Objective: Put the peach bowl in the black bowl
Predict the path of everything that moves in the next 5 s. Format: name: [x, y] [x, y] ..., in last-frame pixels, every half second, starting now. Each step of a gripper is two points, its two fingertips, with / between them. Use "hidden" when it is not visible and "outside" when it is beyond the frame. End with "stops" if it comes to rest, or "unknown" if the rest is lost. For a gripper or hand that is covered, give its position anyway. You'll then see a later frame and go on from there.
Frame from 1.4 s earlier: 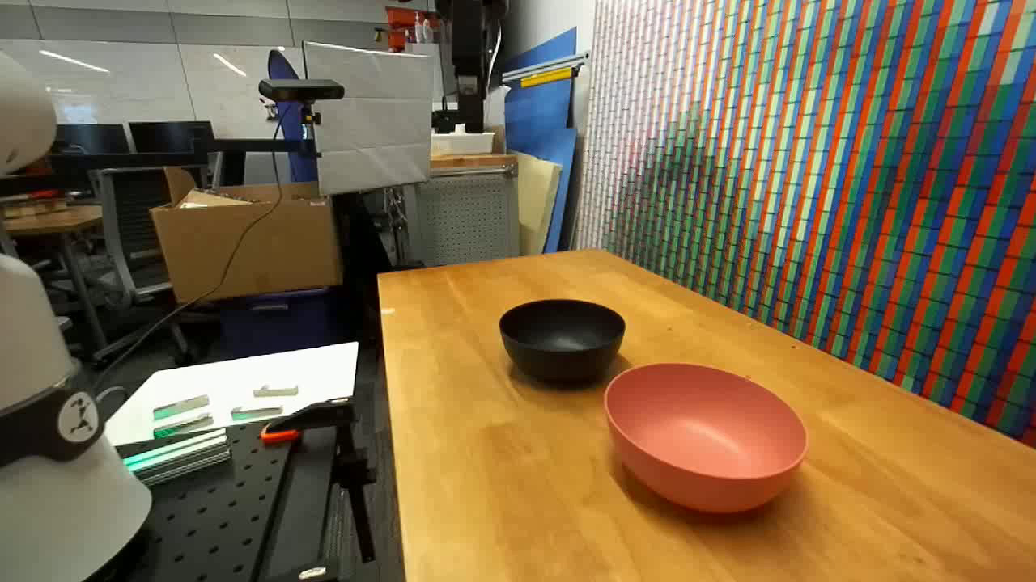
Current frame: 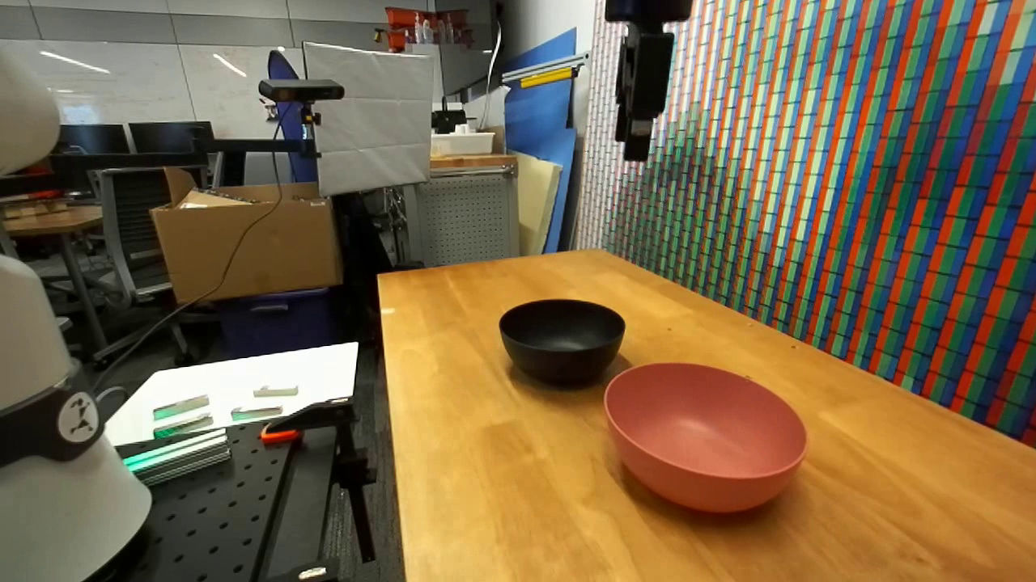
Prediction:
peach bowl: [706, 436] [706, 436] [706, 436] [706, 436] [706, 436] [706, 436] [716, 446] [719, 447] [666, 421] [607, 380] [578, 330]
gripper: [638, 166]/[627, 149] [676, 264]/[660, 240] [713, 337]/[690, 308] [711, 378]/[690, 345] [704, 394]/[685, 360] [686, 428]/[674, 401] [692, 429]/[689, 422] [696, 422]/[694, 418] [643, 395]/[640, 392] [577, 361]/[575, 359] [555, 317]/[552, 315]

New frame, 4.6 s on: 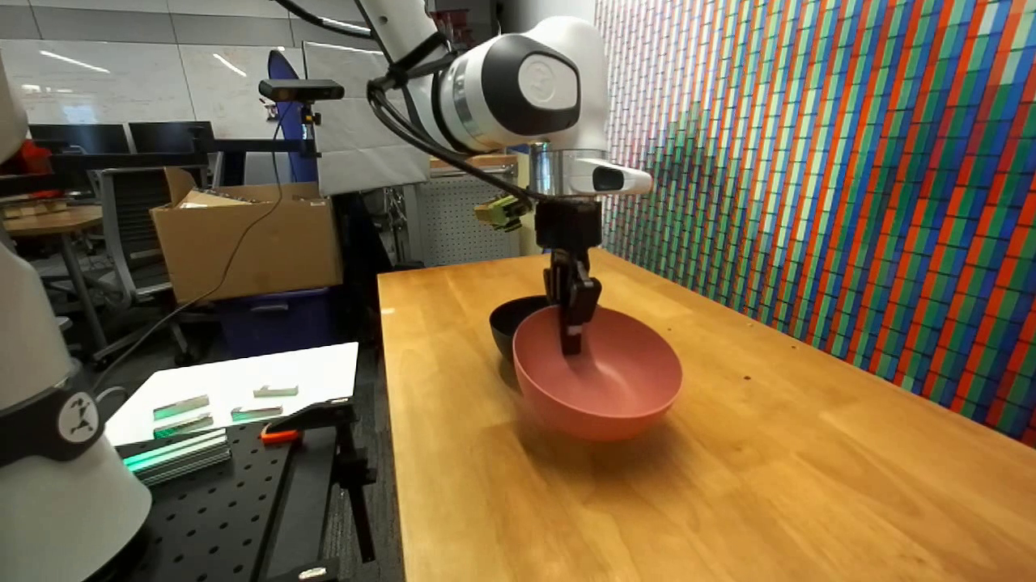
peach bowl: [597, 372] [573, 321] [552, 289] [552, 303] [552, 316] [551, 327] [546, 327] stops
gripper: [572, 353]/[570, 351] [548, 308]/[546, 306] [526, 282]/[523, 281] [524, 270]/[521, 269] [518, 282]/[514, 282] [519, 292]/[506, 289] [505, 311]/[477, 302] [490, 314]/[462, 297] [498, 246]/[471, 230] [557, 156]/[526, 149] [613, 130]/[578, 132]

